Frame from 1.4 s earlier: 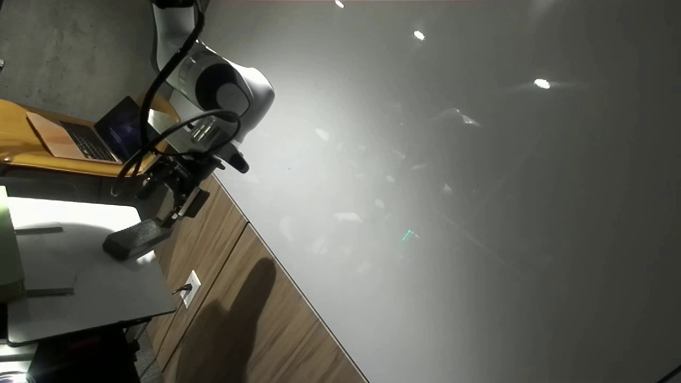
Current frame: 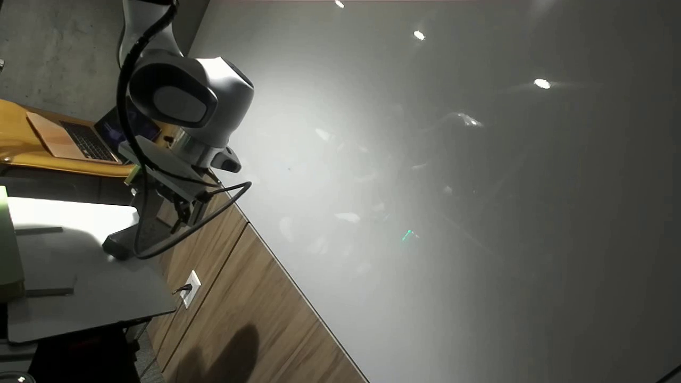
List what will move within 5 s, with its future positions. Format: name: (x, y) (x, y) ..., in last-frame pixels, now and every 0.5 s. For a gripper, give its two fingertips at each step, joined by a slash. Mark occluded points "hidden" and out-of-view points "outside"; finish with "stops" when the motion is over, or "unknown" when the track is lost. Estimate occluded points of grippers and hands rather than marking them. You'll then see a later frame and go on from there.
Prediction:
dark whiteboard eraser: (136, 237) (135, 236) (134, 234) (134, 233) (142, 233) (152, 237) (145, 235) (151, 245) (144, 254) stops
gripper: (172, 232)/(135, 208) (162, 238)/(124, 212) (151, 242)/(113, 215) (143, 243)/(114, 223) (151, 242)/(129, 229) (170, 247)/(148, 235) (151, 238)/(133, 224) (160, 250)/(147, 235) (145, 264)/(135, 249) stops

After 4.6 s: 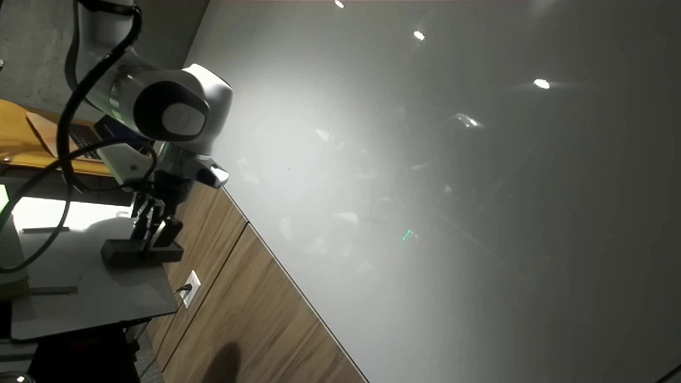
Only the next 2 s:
gripper: (145, 261)/(135, 246) (142, 259)/(134, 244) (140, 259)/(130, 239) (147, 258)/(133, 231) (176, 233)/(157, 208)

